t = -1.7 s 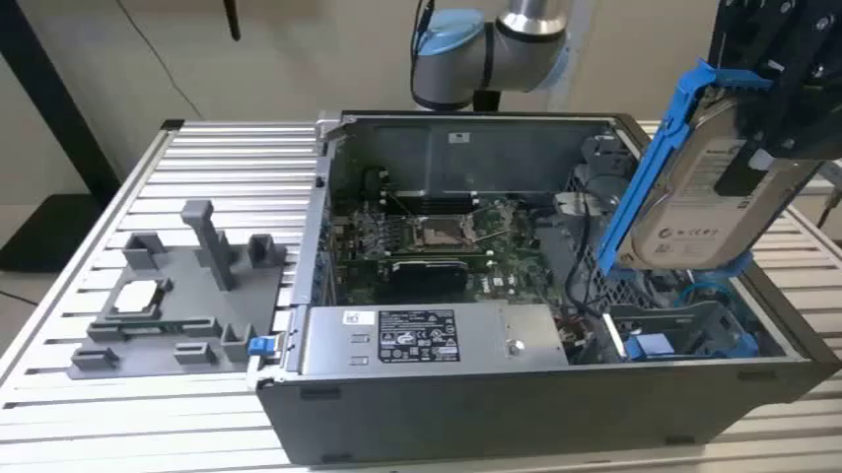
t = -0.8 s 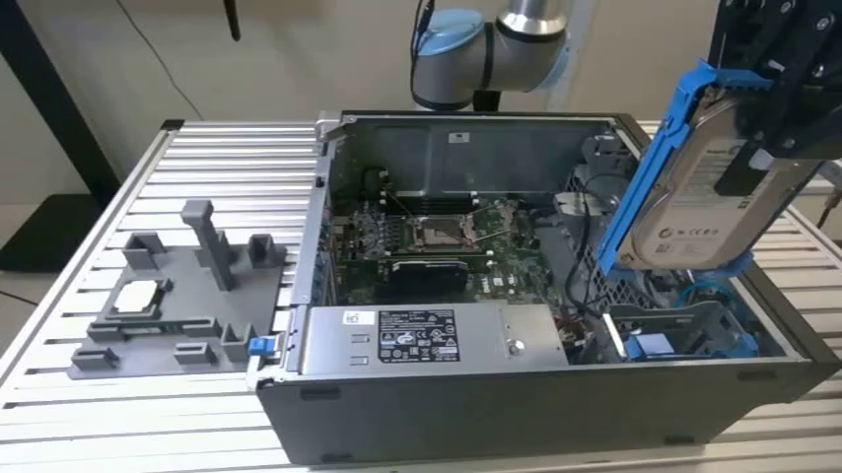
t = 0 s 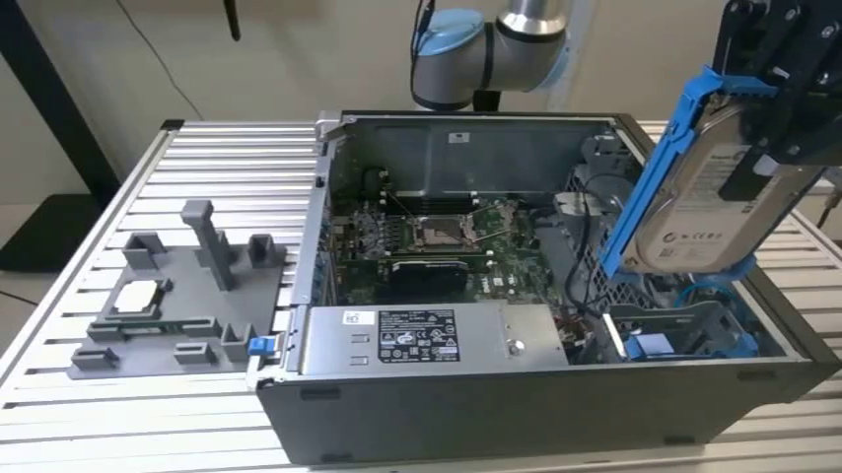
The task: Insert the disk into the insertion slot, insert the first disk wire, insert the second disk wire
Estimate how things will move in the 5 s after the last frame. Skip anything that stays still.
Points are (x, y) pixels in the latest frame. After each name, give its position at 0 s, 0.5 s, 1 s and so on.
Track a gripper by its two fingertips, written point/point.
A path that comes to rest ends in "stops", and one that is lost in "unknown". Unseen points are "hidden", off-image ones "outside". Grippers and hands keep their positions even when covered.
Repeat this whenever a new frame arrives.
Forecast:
hard disk in blue caddy: (720, 181) (729, 190) (737, 200) (743, 210) (743, 221) (741, 230) (737, 236) (733, 240) (731, 242) stops
gripper: (727, 181)/(727, 181) (735, 188)/(735, 188) (745, 198)/(745, 198) (751, 208)/(751, 208) (751, 218)/(751, 218) (746, 227)/(746, 227) (743, 233)/(743, 233) (740, 235)/(740, 235) (737, 235)/(737, 235) (736, 238)/(736, 238) (733, 242)/(733, 242)

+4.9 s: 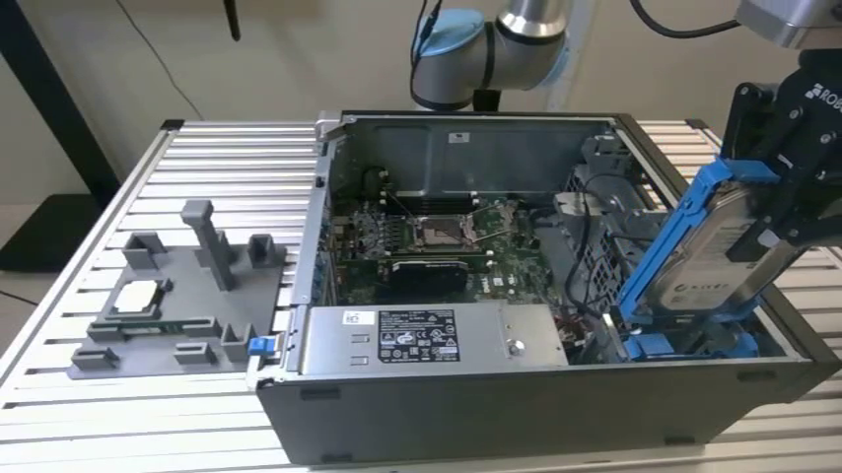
hard disk in blue caddy: (728, 247) (725, 251) (723, 255) (721, 259) (718, 262) (717, 265) (715, 267) (712, 270) (708, 276) (703, 282) (699, 287)
gripper: (734, 241)/(734, 241) (731, 245)/(731, 245) (729, 249)/(729, 249) (727, 252)/(727, 252) (725, 255)/(725, 255) (724, 257)/(724, 257) (722, 259)/(722, 259) (719, 263)/(719, 263) (714, 268)/(714, 268) (709, 275)/(709, 275) (705, 280)/(705, 280)

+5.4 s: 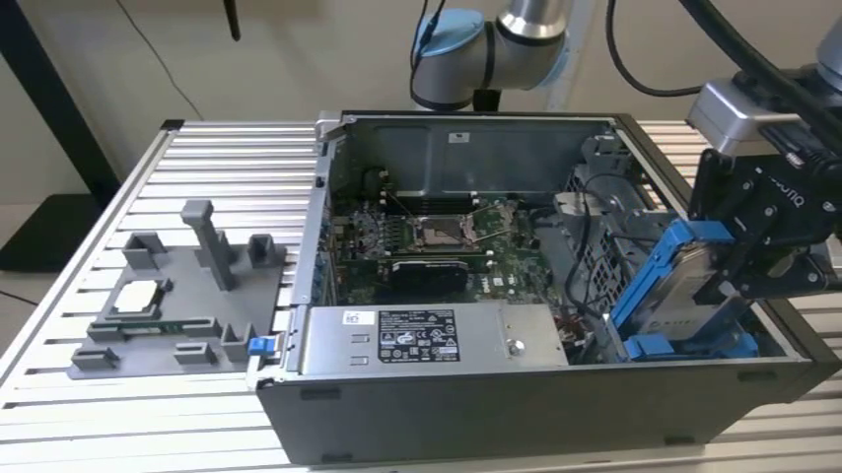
hard disk in blue caddy: (696, 292) (695, 293) (695, 293) (654, 349) stops
gripper: (703, 283)/(703, 283) (702, 285)/(702, 285) (696, 268)/(716, 298) (684, 237)/(742, 320) (688, 231)/(747, 313) (695, 220)/(756, 304) (691, 217)/(752, 299) (683, 213)/(742, 294) (677, 210)/(734, 289) (673, 206)/(728, 284) (671, 203)/(725, 279)

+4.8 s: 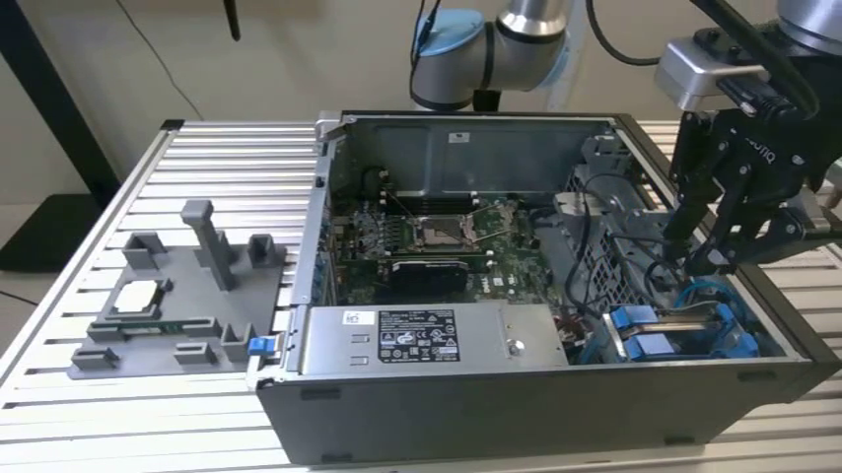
gripper: (672, 204)/(727, 281) (667, 200)/(720, 273) (663, 198)/(717, 270) (661, 199)/(716, 271) (658, 200)/(717, 272) stops

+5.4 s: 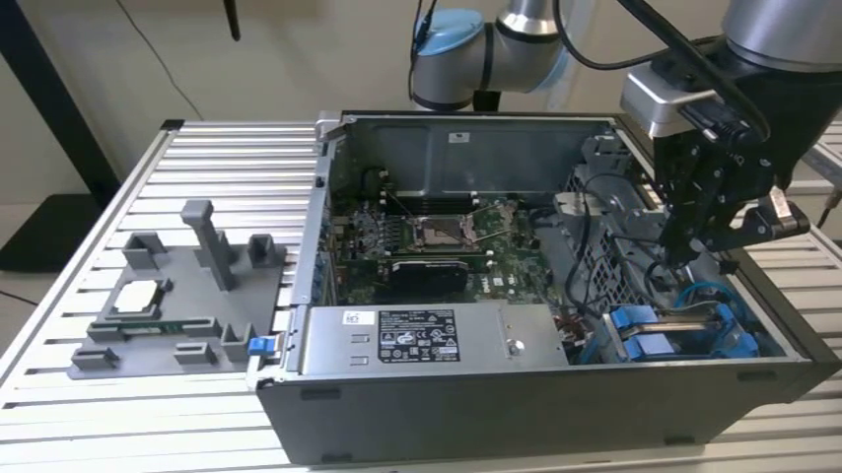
gripper: (657, 204)/(719, 274) (665, 219)/(706, 265) (680, 247)/(680, 247) (681, 247)/(681, 247) (681, 247)/(681, 247) (685, 248)/(685, 248) (691, 250)/(691, 250) (696, 253)/(696, 253) (700, 256)/(700, 256) (704, 261)/(704, 261) (706, 265)/(706, 265)

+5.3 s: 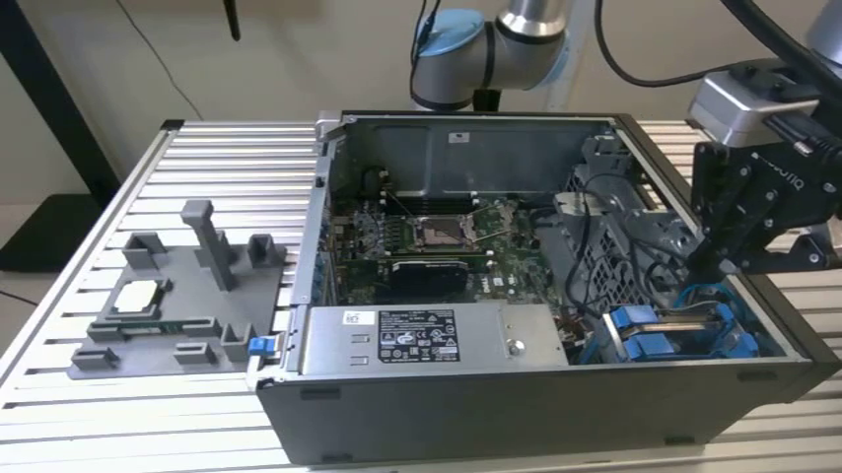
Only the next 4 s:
gripper: (707, 268)/(707, 268) (707, 273)/(707, 273) (706, 278)/(706, 278) (708, 279)/(708, 279) (708, 279)/(708, 279) (708, 279)/(708, 279) (703, 280)/(703, 280) (711, 282)/(711, 282) (715, 284)/(715, 284)

